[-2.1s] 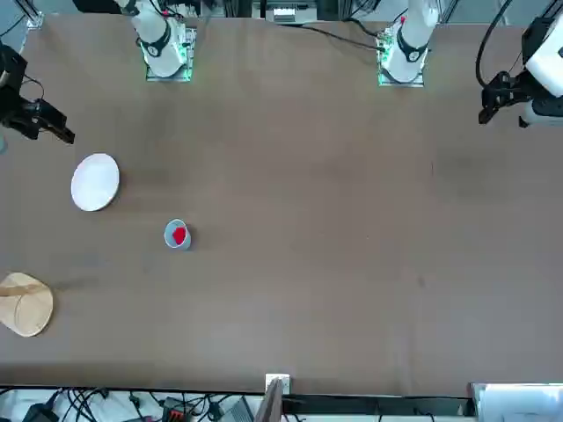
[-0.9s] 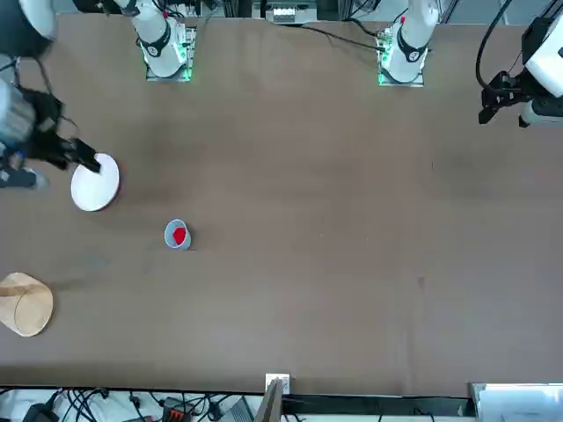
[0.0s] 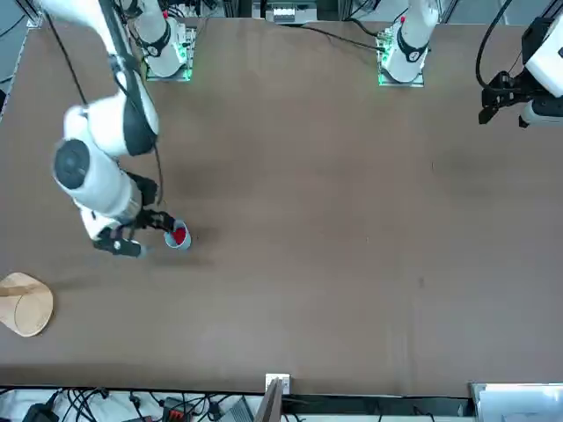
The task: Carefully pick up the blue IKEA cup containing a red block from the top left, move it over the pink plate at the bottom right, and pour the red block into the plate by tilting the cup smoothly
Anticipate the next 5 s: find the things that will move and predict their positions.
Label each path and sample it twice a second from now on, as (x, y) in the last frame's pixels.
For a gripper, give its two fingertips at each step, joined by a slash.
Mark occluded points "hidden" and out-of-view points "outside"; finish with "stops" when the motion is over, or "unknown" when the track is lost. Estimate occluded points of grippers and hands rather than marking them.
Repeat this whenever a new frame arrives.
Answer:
blue cup: (178, 236) (178, 236) (178, 236) (178, 236) (178, 236) (178, 236) (178, 236) (179, 237) (178, 237) (176, 235) (167, 230)
left gripper: (172, 231)/(175, 222) (182, 244)/(186, 234) (189, 245)/(195, 234) (190, 243)/(202, 231) (190, 243)/(203, 230) (190, 243)/(203, 230) (190, 243)/(203, 232) (189, 242)/(199, 235) (187, 240)/(194, 235) (186, 239)/(193, 234) (177, 234)/(183, 229)

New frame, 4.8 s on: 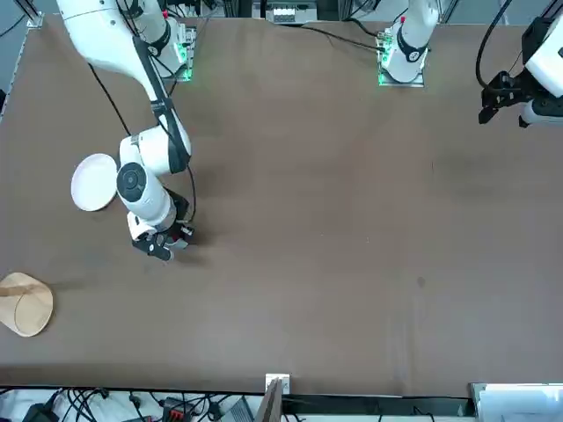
blue cup: (176, 235) (157, 225) (136, 211) (108, 201) (99, 195) (91, 188) (96, 181) (100, 169) (100, 159) (99, 152) (96, 151)
red block: (175, 236) hidden (137, 211) hidden hidden hidden hidden hidden hidden hidden hidden
left gripper: (186, 239)/(193, 234) (168, 229)/(173, 224) (148, 214)/(152, 208) (120, 202)/(123, 198) (108, 193)/(111, 188) (97, 183)/(99, 178) (99, 173)/(101, 169) (99, 162)/(101, 156) (97, 153)/(98, 147) (93, 148)/(94, 142) (89, 147)/(89, 141)

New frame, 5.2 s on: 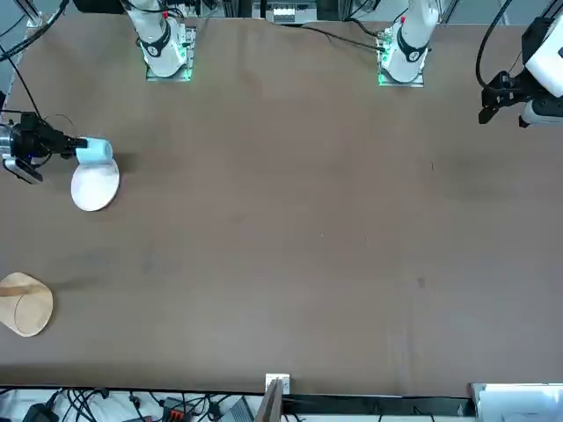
blue cup: (94, 151) (95, 152) (94, 153) (92, 154) (92, 159) (95, 178) (98, 197) (99, 206) (99, 205) (119, 202) (144, 201)
left gripper: (86, 147)/(87, 141) (88, 149)/(88, 142) (86, 149)/(86, 142) (85, 149)/(85, 143) (85, 155)/(86, 148) (93, 175)/(94, 169) (101, 195)/(103, 189) (107, 206)/(109, 201) (111, 208)/(114, 203) (129, 211)/(132, 205) (153, 213)/(157, 207)

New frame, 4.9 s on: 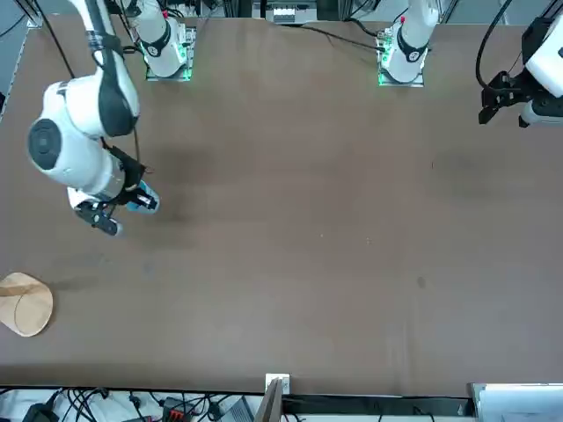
blue cup: (142, 199) (148, 207) (162, 214) (173, 218) stops
left gripper: (152, 209)/(157, 204) (155, 223)/(160, 217) (169, 232)/(174, 226) (179, 239)/(185, 232) (178, 244)/(185, 233) (176, 248)/(185, 234) (172, 253)/(182, 237) (162, 259)/(170, 247) (152, 266)/(158, 258) (105, 232)/(108, 224) (74, 204)/(77, 196)

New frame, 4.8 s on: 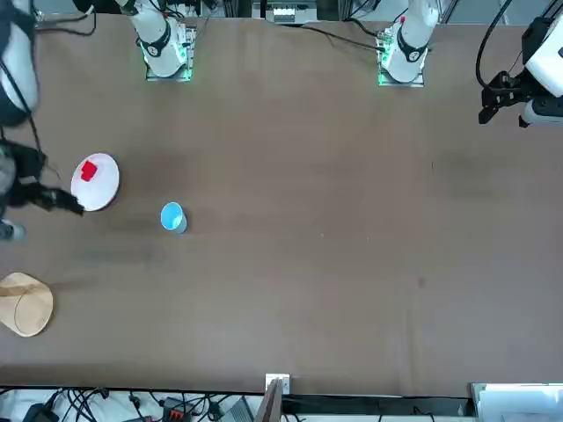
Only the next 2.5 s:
left gripper: (81, 215)/(84, 207) (67, 192)/(70, 184) (53, 169)/(56, 161) (53, 162)/(56, 154) (57, 162)/(61, 154) (60, 162)/(63, 154)

